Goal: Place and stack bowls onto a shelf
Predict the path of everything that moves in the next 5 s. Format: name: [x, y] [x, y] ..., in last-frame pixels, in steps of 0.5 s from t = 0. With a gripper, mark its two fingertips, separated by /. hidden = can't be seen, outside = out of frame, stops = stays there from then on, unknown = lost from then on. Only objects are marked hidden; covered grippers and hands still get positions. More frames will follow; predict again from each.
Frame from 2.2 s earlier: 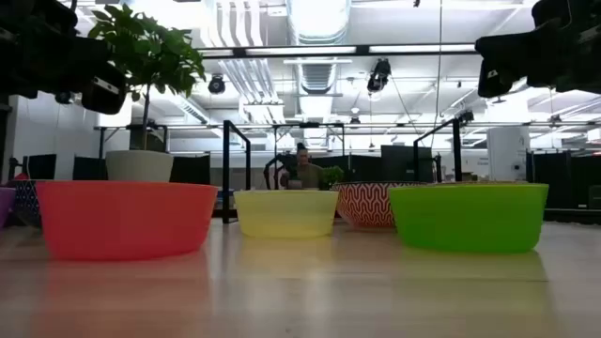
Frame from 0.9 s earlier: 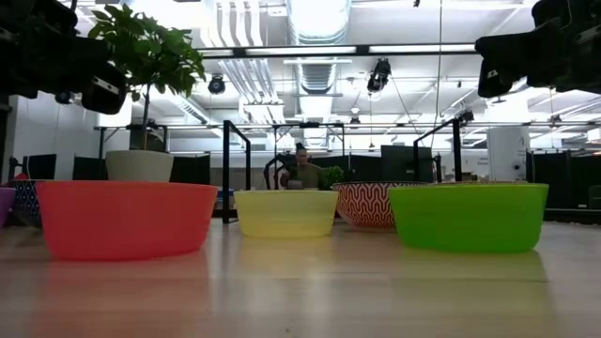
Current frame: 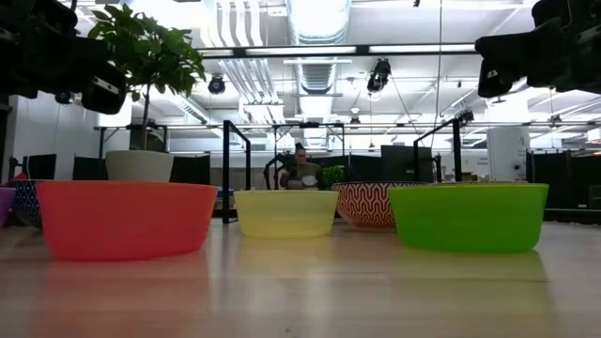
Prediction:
light blue patterned bowl: [477, 207] [477, 207] [477, 207] [477, 207] [477, 207] [477, 207] [477, 207] [479, 207] [480, 187] [451, 141] [398, 120]
yellow plastic bowl: [285, 213] [285, 213] [285, 213] [285, 213] [285, 213] [285, 213] [285, 213] [285, 213] [273, 213] [260, 213] [260, 213]
red patterned bowl: [378, 206] [378, 206] [378, 206] [378, 206] [378, 206] [378, 206] [378, 206] [378, 206] [371, 206] [364, 206] [364, 206]
robot's left gripper: [108, 51]/[108, 51] [107, 29]/[107, 29] outside outside outside outside outside outside outside outside outside
robot's right gripper: [473, 66]/[473, 66] [472, 58]/[472, 58] [424, 13]/[423, 13] [396, 39]/[396, 39] [494, 110]/[494, 110] [494, 146]/[494, 146] [470, 169]/[473, 169] [457, 200]/[460, 197] [464, 197]/[464, 197] [453, 129]/[453, 129] [374, 98]/[374, 99]

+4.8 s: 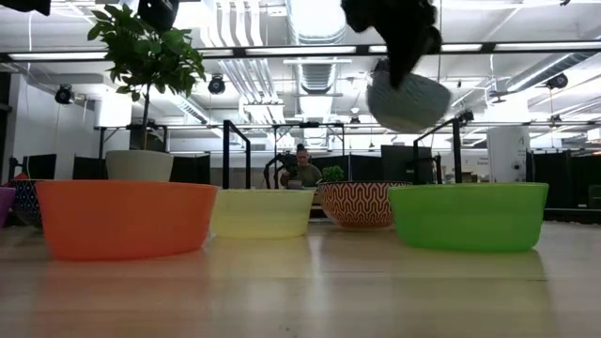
light blue patterned bowl: [408, 102] [383, 146] [384, 167] [385, 179] stops
yellow plastic bowl: [260, 213] [260, 213] [260, 213] [260, 213] [260, 213] [260, 213] [260, 213] [260, 213] [260, 213] [260, 205] [269, 190]
robot's left gripper: outside outside outside outside outside [214, 67]/[214, 67] [220, 90]/[220, 90] [239, 158]/[230, 152] [243, 199]/[236, 202] [247, 204]/[246, 204] [281, 128]/[281, 128]
robot's right gripper: [397, 91]/[397, 91] [379, 140]/[379, 140] [387, 172]/[387, 172] [375, 172]/[377, 171] [343, 109]/[346, 110] [358, 26]/[356, 32] [389, 20]/[384, 30] [401, 3]/[392, 16] outside/[399, 7] outside/[401, 12] [411, 1]/[402, 15]

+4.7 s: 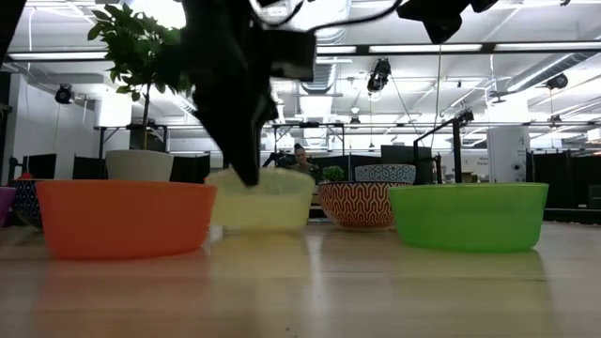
yellow plastic bowl: [260, 199] [275, 185] [290, 170] [292, 176] [291, 183] stops
red patterned bowl: [364, 206] [364, 206] [364, 206] [364, 206] [364, 206] [364, 206] [364, 206] [364, 206] [365, 205] [355, 176] [350, 137]
robot's left gripper: [251, 180]/[251, 180] [300, 118]/[300, 118] [301, 142]/[301, 142] [297, 171]/[297, 171] [294, 171]/[295, 172] [297, 129]/[297, 127] [292, 24]/[289, 18] [234, 6]/outside outside stops
robot's right gripper: outside/[401, 12] [412, 4]/[403, 17] [412, 4]/[403, 17] [414, 7]/[404, 20] [413, 9]/[403, 21] [399, 30]/[394, 40] [365, 52]/[364, 62] [363, 144]/[364, 147] [358, 201]/[360, 199] [355, 184]/[356, 184] [335, 115]/[335, 115]

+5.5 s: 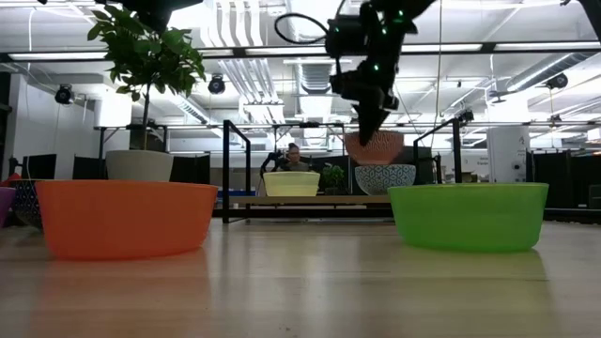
red patterned bowl: [375, 148] [382, 158] [386, 162] stops
red-orange plastic bowl: [127, 220] [127, 220] [127, 220] [127, 220] [127, 220] [127, 220] [127, 220] [127, 220] [127, 220] [127, 220] [177, 178]
robot's left gripper: outside outside outside outside outside outside [215, 32]/[213, 25] [186, 84]/[185, 76] [151, 127]/[142, 120] [160, 198]/[144, 201] [155, 198]/[155, 198]
robot's right gripper: [365, 144]/[365, 144] [373, 156]/[373, 156] [371, 156]/[374, 155] [352, 147]/[352, 147] [370, 126]/[371, 126] [383, 123]/[383, 123] [369, 78]/[369, 78] [383, 76]/[383, 76] [383, 67]/[383, 67] stops

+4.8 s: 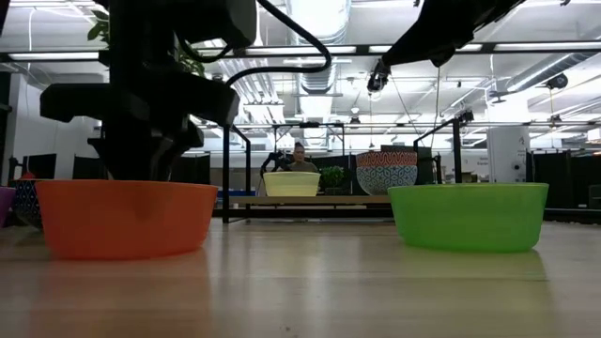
red-orange plastic bowl: [127, 220] [252, 115] [295, 109] [296, 149] [293, 154] [291, 161] [291, 167] [290, 172] stops
robot's left gripper: [147, 217]/[143, 218] [256, 116]/[256, 116] [282, 107]/[282, 107] [282, 143]/[282, 143] [279, 147]/[279, 147] [278, 147]/[280, 147] [286, 109]/[289, 108] [274, 22]/[274, 17] [205, 14]/[205, 11] [169, 17]/[169, 13] [164, 18]/[163, 14]
robot's right gripper: [385, 63]/[385, 63] [393, 58]/[393, 58] [398, 54]/[398, 54] [401, 58]/[401, 58] [401, 59]/[401, 59] [401, 59]/[401, 59] [399, 57]/[399, 57] [356, 75]/[356, 75] [294, 96]/[294, 96] [272, 141]/[272, 141] [273, 151]/[273, 151]

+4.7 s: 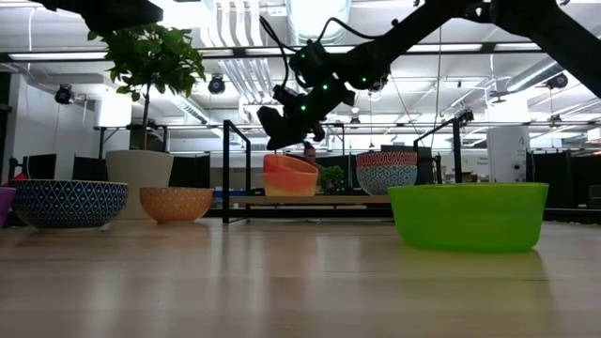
navy patterned bowl: [69, 204] [69, 204] [69, 204] [69, 204] [69, 204] [69, 204] [69, 204] [78, 203] [100, 201] [231, 115] [306, 100]
robot's left gripper: [164, 18]/[164, 15] [164, 18]/[163, 14] [164, 19]/[163, 16] [165, 19]/[164, 15] outside [125, 130]/[127, 128] [77, 160]/[80, 163] [107, 182]/[112, 186] [108, 201]/[108, 201] [228, 105]/[228, 104] [357, 43]/[357, 43]
robot's right gripper: [271, 147]/[271, 147] [274, 154]/[274, 154] [274, 152]/[274, 152] [272, 85]/[272, 85] [342, 54]/[342, 54] [386, 68]/[386, 69] [397, 74]/[397, 74] [401, 76]/[401, 76] [403, 74]/[403, 74] [411, 30]/[411, 30] outside

